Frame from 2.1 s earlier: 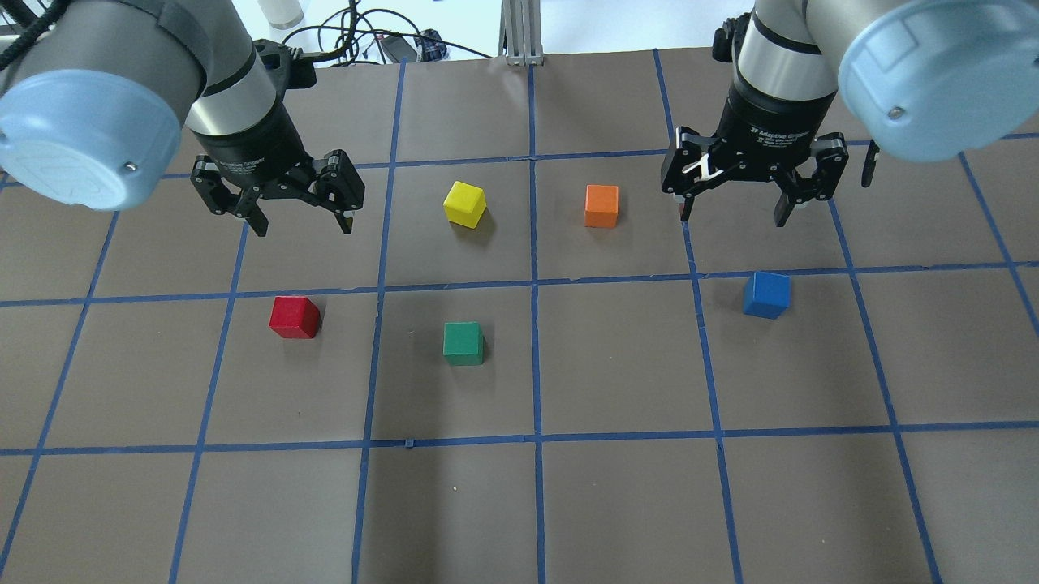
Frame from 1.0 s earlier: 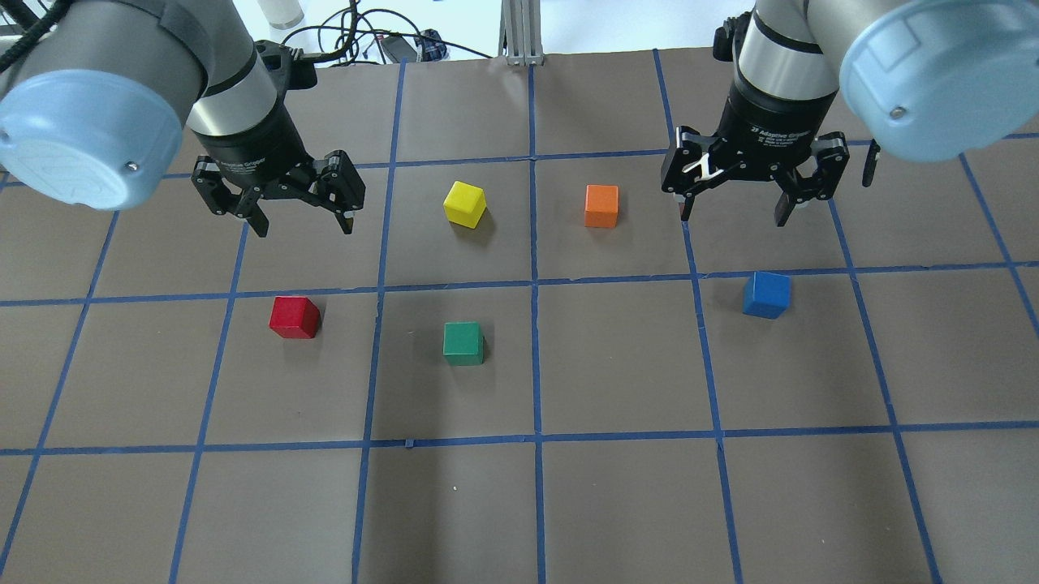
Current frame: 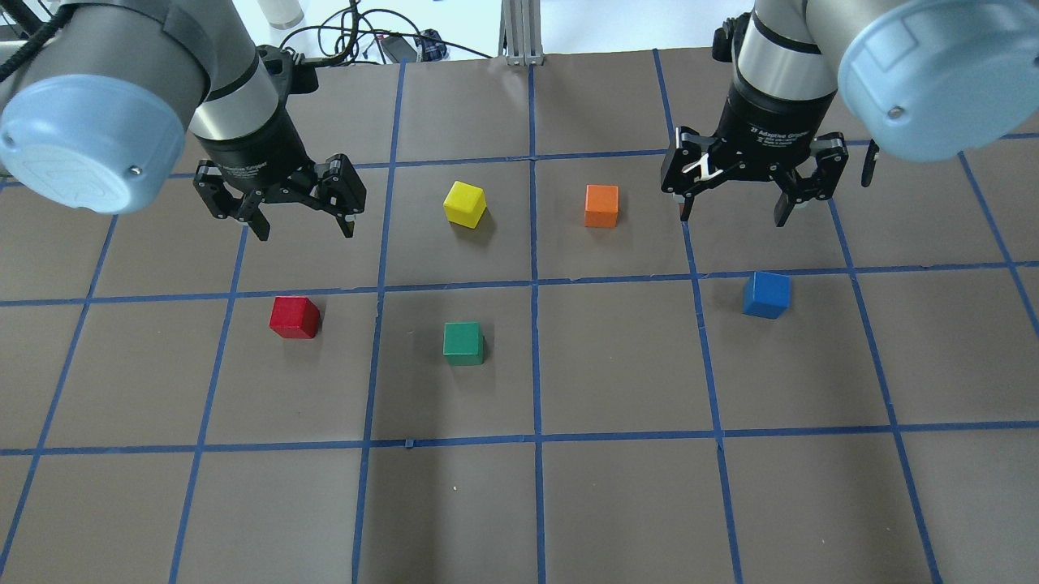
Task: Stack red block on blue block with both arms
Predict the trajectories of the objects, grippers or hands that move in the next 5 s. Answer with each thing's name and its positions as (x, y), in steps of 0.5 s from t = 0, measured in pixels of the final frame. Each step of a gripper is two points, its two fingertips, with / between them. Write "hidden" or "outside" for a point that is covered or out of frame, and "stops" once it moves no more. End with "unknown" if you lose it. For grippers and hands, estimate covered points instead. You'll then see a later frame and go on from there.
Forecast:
red block: (294, 318) (294, 318) (294, 318) (294, 318) (294, 318) (294, 318) (294, 318) (294, 318) (293, 318) (270, 309) (321, 287)
robot's left gripper: (270, 234)/(347, 231) (271, 237)/(348, 234) (271, 238)/(348, 235) (271, 241)/(348, 238) (246, 225)/(319, 224) (226, 245)/(292, 243) (240, 279)/(299, 285) (254, 296)/(309, 303) (260, 310)/(311, 318) (253, 309)/(285, 315) (253, 259)/(286, 266)

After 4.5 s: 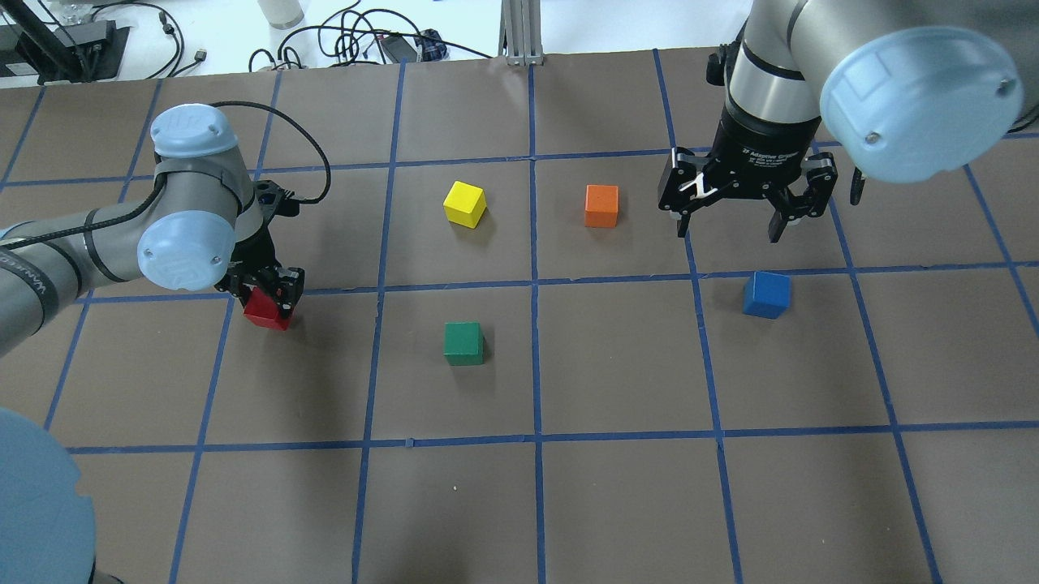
red block: (268, 308) (326, 285) (385, 261) (445, 249) (507, 269) (533, 280) (543, 290) (546, 294) stops
robot's left gripper: (252, 307)/(285, 313) (255, 253)/(289, 261) (345, 233)/(381, 235) (430, 253)/(466, 252) (490, 274)/(525, 271) (516, 282)/(550, 279) (528, 295)/(561, 294) (521, 293)/(571, 291) (490, 259)/(551, 255) (412, 201)/(477, 196) (319, 178)/(389, 180)
robot's right gripper: (685, 231)/(769, 236) (686, 232)/(769, 236) (689, 231)/(773, 235) (702, 229)/(785, 229) (702, 229)/(786, 228) (702, 229)/(786, 228) (702, 229)/(786, 228) (701, 227)/(785, 226) (701, 221)/(785, 220) (698, 215)/(781, 216) (692, 214)/(773, 217)

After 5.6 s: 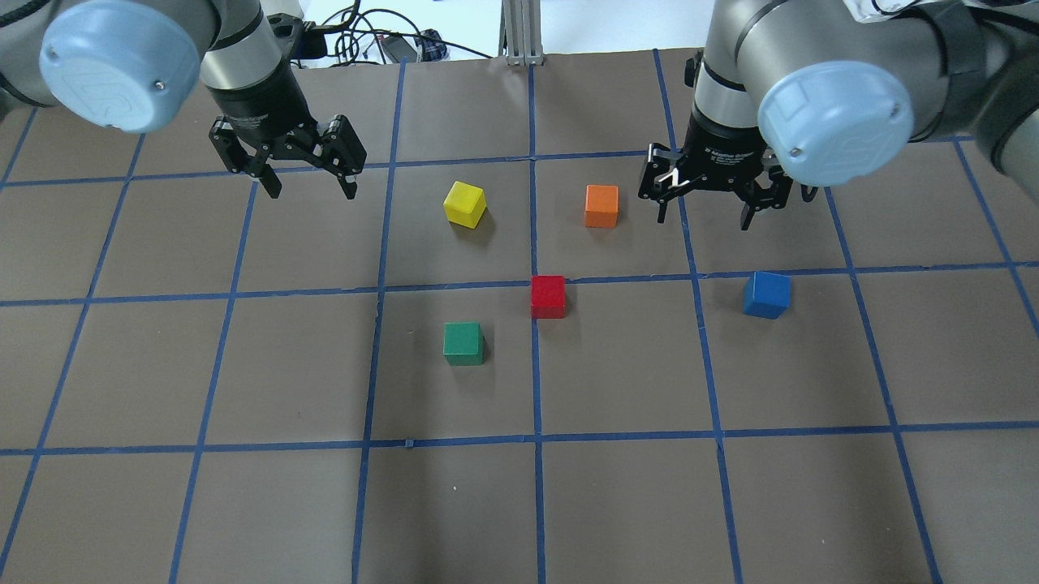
red block: (549, 297) (549, 297) (549, 297) (549, 297) (549, 297) (550, 298) (550, 295) (556, 274) (606, 222) (703, 191) (748, 210)
robot's left gripper: (281, 194)/(351, 194) (287, 209)/(355, 209) stops
robot's right gripper: (665, 217)/(741, 223) (601, 227)/(669, 237) (550, 248)/(612, 258) (524, 263)/(583, 274) (514, 282)/(572, 289) (525, 297)/(581, 301) (537, 305)/(571, 307) (538, 283)/(572, 286) (589, 229)/(626, 231) (684, 197)/(723, 198) (751, 210)/(790, 210)

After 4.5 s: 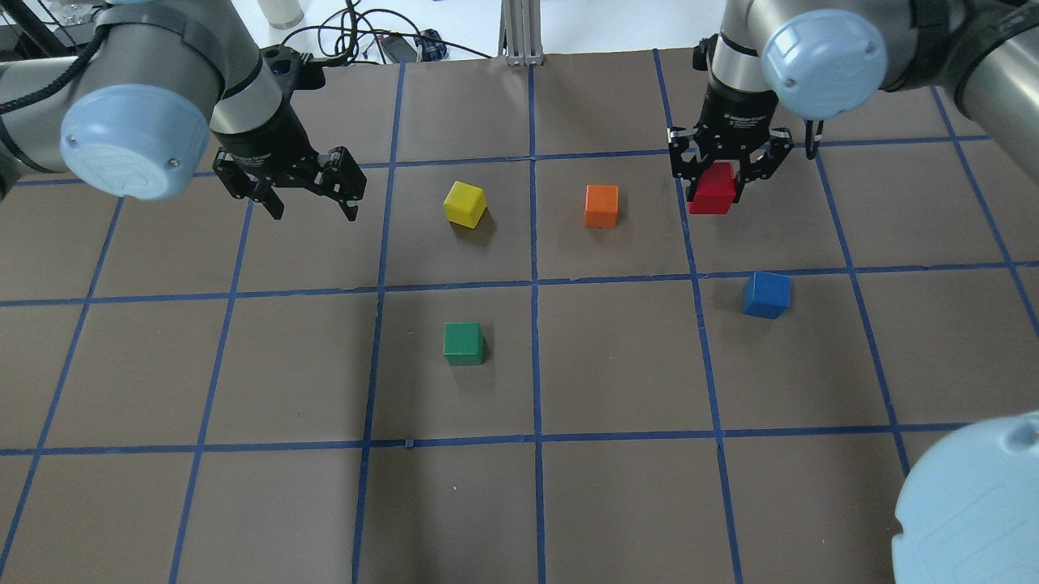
red block: (711, 188) (752, 212) (789, 235) (784, 252) (780, 269) (780, 274) (783, 277) (792, 277) (790, 277) stops
robot's right gripper: (691, 197)/(730, 198) (754, 213)/(794, 212) (768, 243)/(808, 245) (761, 260)/(800, 264) (761, 274)/(799, 278) (761, 280)/(800, 285) (761, 280)/(799, 285) (776, 282)/(816, 284) (767, 282)/(806, 286) stops

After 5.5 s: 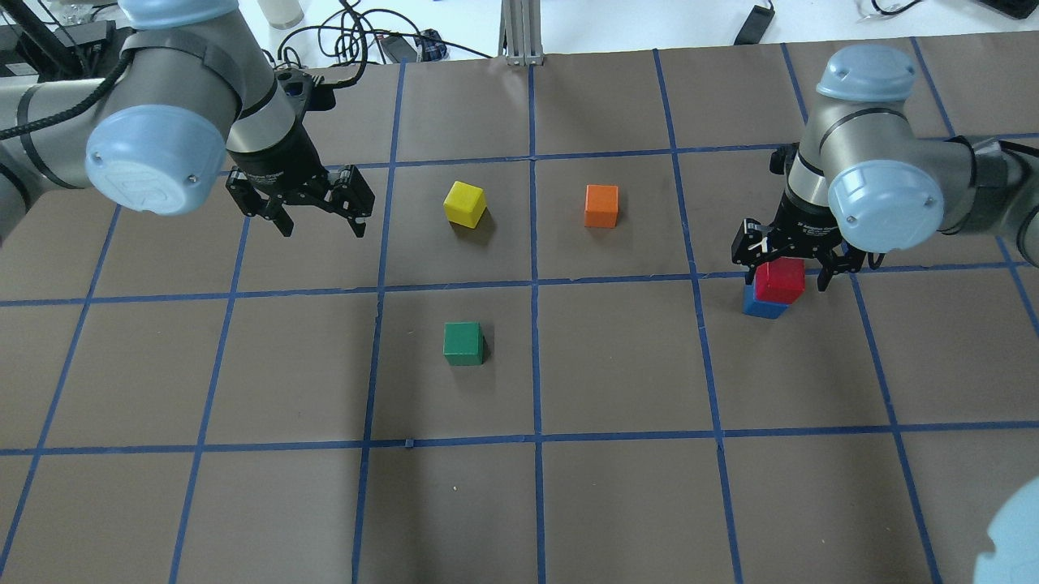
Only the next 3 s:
robot's left gripper: (293, 231)/(359, 232) (287, 228)/(354, 229) (262, 227)/(334, 231) (241, 213)/(319, 215) (254, 194)/(331, 194) (262, 188)/(338, 188) (261, 188)/(338, 188)
robot's right gripper: (753, 279)/(818, 284) (756, 257)/(826, 261) (752, 203)/(830, 203) (712, 193)/(792, 191) (686, 193)/(768, 193) stops

